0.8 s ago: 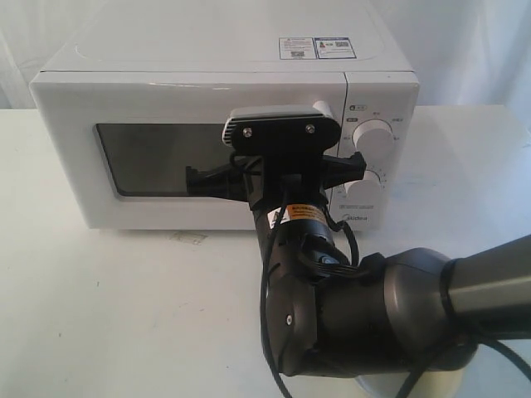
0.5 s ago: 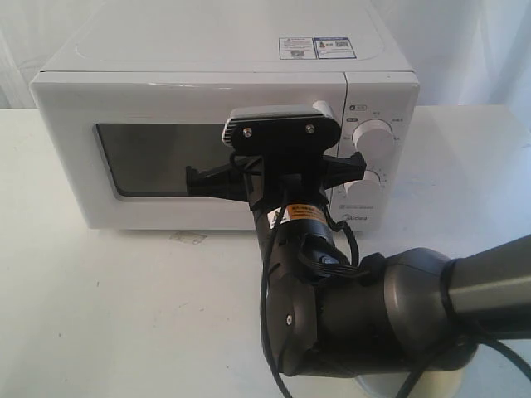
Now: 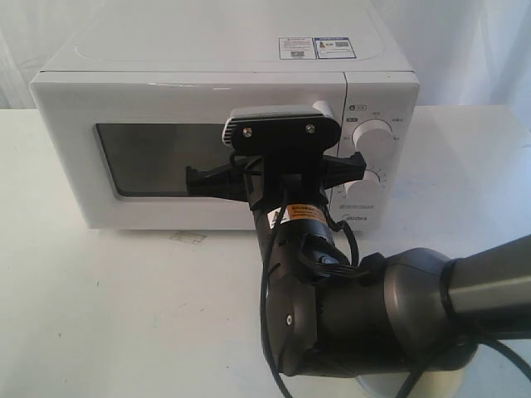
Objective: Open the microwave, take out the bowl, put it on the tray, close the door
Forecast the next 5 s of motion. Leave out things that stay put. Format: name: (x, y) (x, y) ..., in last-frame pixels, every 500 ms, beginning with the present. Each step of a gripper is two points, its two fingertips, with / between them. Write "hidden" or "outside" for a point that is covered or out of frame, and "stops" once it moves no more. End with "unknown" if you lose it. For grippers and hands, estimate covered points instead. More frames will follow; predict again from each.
robot's right gripper: (261, 124)/(261, 124) (269, 96)/(269, 96) (313, 9)/(313, 9) (342, 100)/(342, 100) outside outside outside outside outside stops

